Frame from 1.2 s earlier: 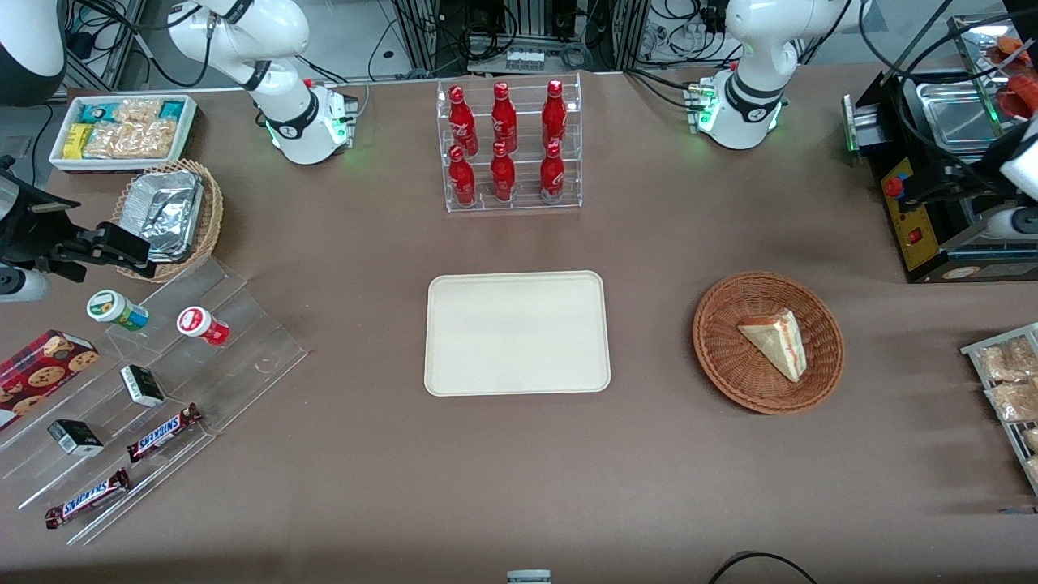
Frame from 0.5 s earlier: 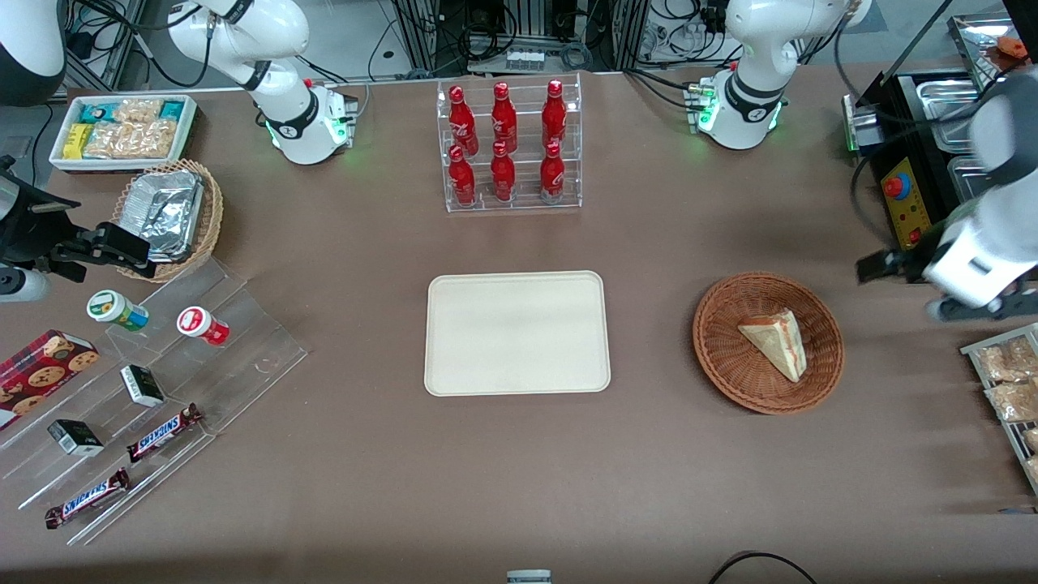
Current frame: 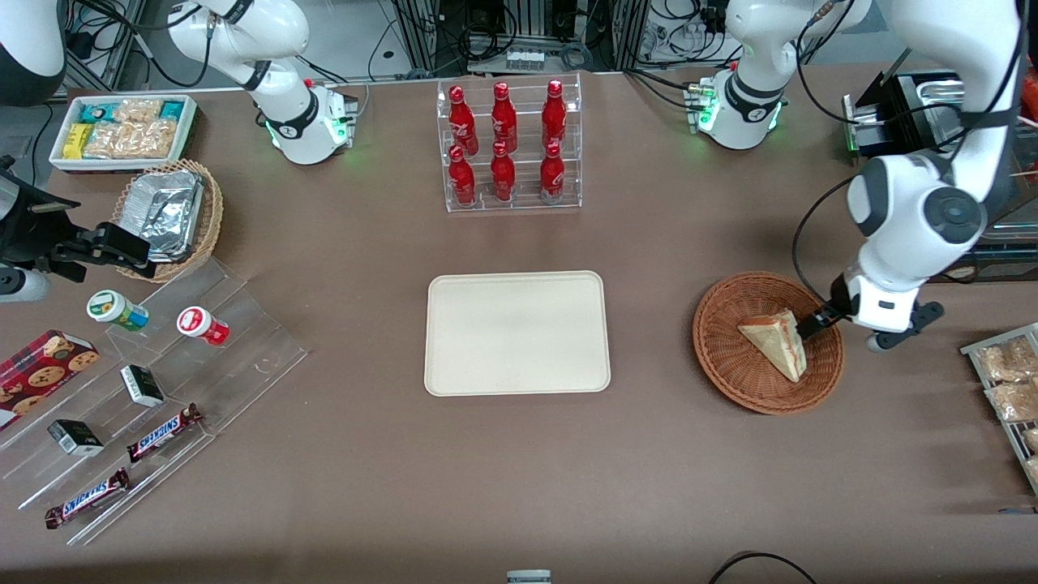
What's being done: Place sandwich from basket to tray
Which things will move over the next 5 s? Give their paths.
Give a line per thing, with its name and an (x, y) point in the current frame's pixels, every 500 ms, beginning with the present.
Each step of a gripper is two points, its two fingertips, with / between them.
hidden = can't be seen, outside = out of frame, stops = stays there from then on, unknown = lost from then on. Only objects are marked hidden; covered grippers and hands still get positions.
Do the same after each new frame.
triangular sandwich: (778, 342) (778, 342) (778, 342) (790, 321) (770, 285) (698, 259) (602, 253) (545, 268) (533, 291) (524, 303) (516, 314)
gripper: (804, 334)/(840, 312) (769, 342)/(798, 315) (763, 337)/(780, 322) (779, 320)/(785, 316) (786, 256)/(793, 252) (688, 225)/(696, 222) (568, 211)/(576, 210) (535, 241)/(542, 240) (524, 273)/(531, 272) (516, 286)/(523, 285) (503, 297)/(521, 295)

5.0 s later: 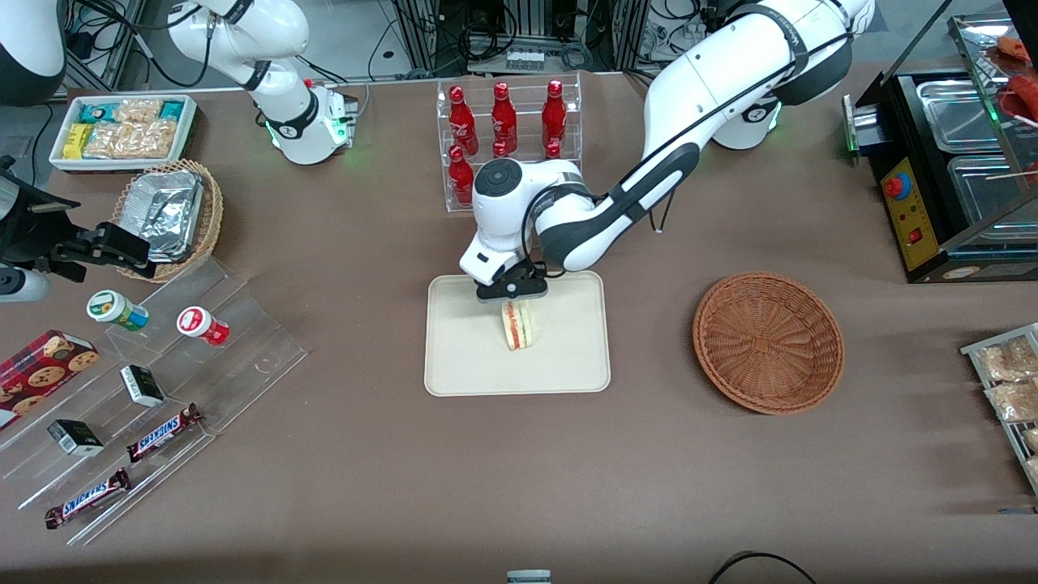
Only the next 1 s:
gripper: (502, 298)/(521, 296) (513, 313)/(559, 296) (649, 271)/(703, 248)

